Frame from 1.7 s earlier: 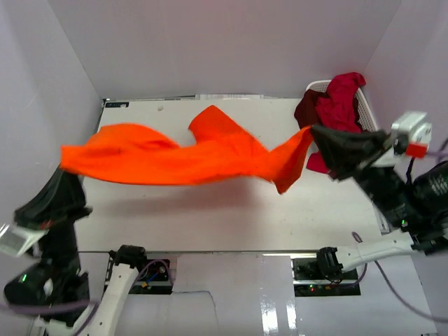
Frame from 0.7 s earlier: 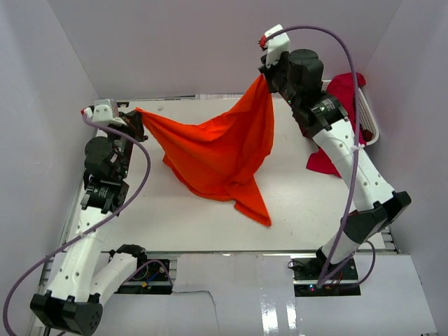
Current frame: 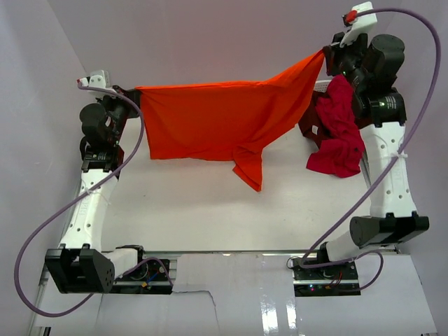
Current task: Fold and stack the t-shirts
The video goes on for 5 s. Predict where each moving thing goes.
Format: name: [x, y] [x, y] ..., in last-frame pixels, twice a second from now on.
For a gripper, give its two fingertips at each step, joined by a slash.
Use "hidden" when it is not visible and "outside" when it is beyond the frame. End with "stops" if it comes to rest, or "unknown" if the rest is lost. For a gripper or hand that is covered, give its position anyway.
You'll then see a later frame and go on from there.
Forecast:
orange t-shirt: [228, 121] [252, 185] [235, 219] [222, 207] [226, 185] [225, 172] [227, 169] stops
robot's left gripper: [138, 88]/[138, 88] [83, 109]/[83, 109] [86, 143]/[86, 143] [135, 153]/[135, 153] [153, 130]/[153, 130] [163, 117]/[163, 117] [172, 110]/[172, 110] [176, 106]/[176, 106] [179, 108]/[179, 108] [178, 110]/[178, 110] [175, 106]/[175, 106]
robot's right gripper: [326, 47]/[326, 47] [446, 97]/[446, 97] [395, 152]/[395, 152] [334, 127]/[334, 127] [306, 113]/[306, 113] [294, 99]/[294, 99] [284, 96]/[284, 96] [283, 97]/[283, 97] [281, 99]/[281, 99] [287, 97]/[287, 97] [274, 113]/[274, 113]

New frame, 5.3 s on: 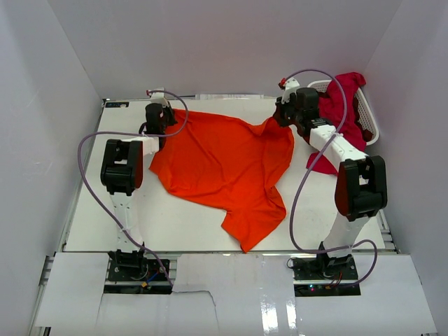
orange t-shirt: [227, 168] [226, 170] [224, 174] [224, 174] [223, 175] [223, 175] [225, 175] [233, 163] [237, 157] stops
robot's left gripper: [172, 111]/[172, 111] [169, 113]/[169, 113] [167, 118]/[167, 118] [166, 116]/[166, 116] [158, 120]/[168, 118] [136, 111]/[151, 104] [163, 115]/[172, 113] [163, 121]/[172, 119] [149, 115]/[159, 112] [158, 143]/[168, 139] [170, 151]/[179, 147]
robot's right gripper: [274, 116]/[274, 116] [269, 128]/[269, 128] [267, 138]/[267, 138] [272, 136]/[272, 136] [265, 163]/[269, 161] [281, 157]/[295, 157] [276, 161]/[282, 162] [280, 137]/[280, 137] [281, 132]/[292, 133] [278, 156]/[290, 156] [279, 183]/[290, 183]

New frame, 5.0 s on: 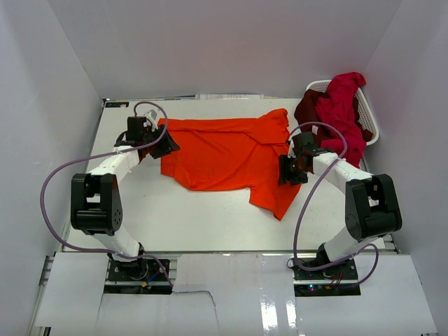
robot's left gripper: [170, 151]/[179, 147] [170, 161]/[180, 157] [173, 171]/[182, 166] [172, 165]/[180, 161] [173, 164]/[178, 161] [175, 164]/[175, 164] [174, 166]/[174, 166] [163, 170]/[164, 170] [160, 194]/[161, 194] [161, 202]/[161, 201] [150, 203]/[156, 189]

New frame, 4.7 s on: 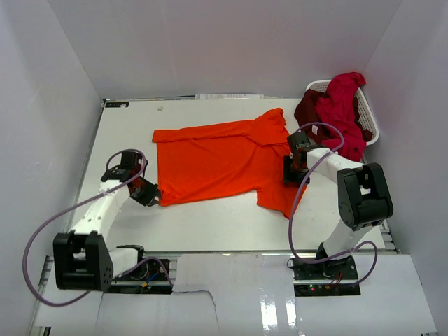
robot's left gripper: [158, 202]/[160, 199] [154, 200]/[161, 188] [154, 185]/[165, 176] [153, 180]/[172, 173] [162, 191]/[177, 187] [170, 196]/[172, 195] [163, 197]/[166, 196] [158, 200]/[163, 197] [138, 190]/[147, 182] [152, 167]/[160, 160] [175, 150]/[184, 145]
robot's right gripper: [287, 186]/[298, 186] [287, 186]/[297, 186] [287, 186]/[297, 186] [287, 186]/[297, 186] [287, 186]/[297, 186] [287, 186]/[297, 186] [287, 186]/[297, 186] [287, 187]/[298, 187] [290, 190]/[301, 191] [291, 195]/[304, 195] [283, 194]/[295, 195]

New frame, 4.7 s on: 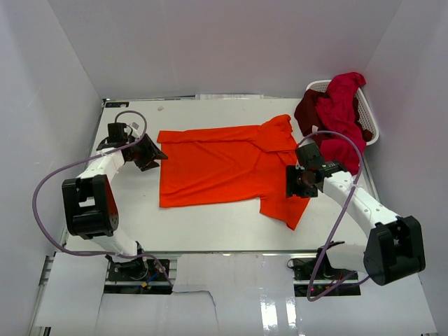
robot's left gripper: [159, 164]/[167, 157] [177, 149]/[185, 144] [182, 154]/[189, 151] [184, 150]/[190, 147] [179, 151]/[186, 148] [172, 138]/[180, 133] [159, 130]/[169, 124] [153, 128]/[162, 122] stops
robot's right gripper: [288, 196]/[301, 196] [284, 205]/[291, 205] [286, 218]/[287, 218] [290, 226]/[292, 226] [303, 231]/[306, 231] [280, 173]/[297, 173] [283, 155]/[298, 157] [285, 151]/[296, 154] [286, 155]/[297, 158] stops

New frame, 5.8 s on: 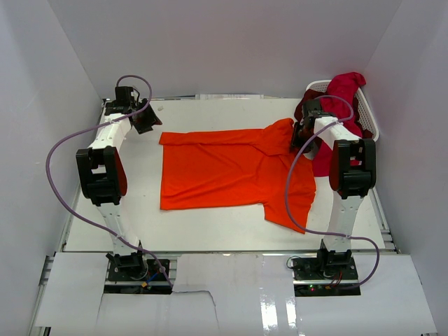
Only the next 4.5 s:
robot's left gripper: [152, 128]/[161, 123] [152, 129]/[161, 123] [152, 130]/[161, 124] [153, 131]/[162, 125] [161, 128]/[172, 123] [174, 120]/[181, 123] [177, 129]/[183, 137] [183, 135]/[185, 140] [186, 138]/[188, 142] [188, 141]/[188, 142]
robot's right gripper: [291, 152]/[297, 153] [294, 152]/[297, 153] [293, 150]/[293, 150] [289, 109]/[289, 109] [290, 107]/[290, 107] [286, 108]/[286, 108] [290, 108]/[290, 108] stops

